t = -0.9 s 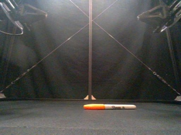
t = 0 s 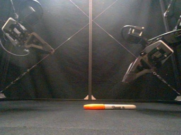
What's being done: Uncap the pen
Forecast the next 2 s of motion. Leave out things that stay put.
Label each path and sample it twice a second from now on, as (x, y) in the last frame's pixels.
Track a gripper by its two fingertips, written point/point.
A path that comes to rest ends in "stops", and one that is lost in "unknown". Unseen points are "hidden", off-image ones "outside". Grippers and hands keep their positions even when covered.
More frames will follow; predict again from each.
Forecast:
orange-capped Sharpie pen: (110, 107) (109, 107) (107, 107) (99, 85) (94, 72)
left gripper: (53, 50)/(53, 53) (55, 52)/(60, 62) (63, 58)/(67, 67) (74, 66)/(76, 73) (80, 70)/(81, 77)
right gripper: (126, 83)/(122, 82) (122, 108)/(118, 105) (121, 109)/(119, 105) (111, 88)/(110, 85) (106, 76)/(105, 73)

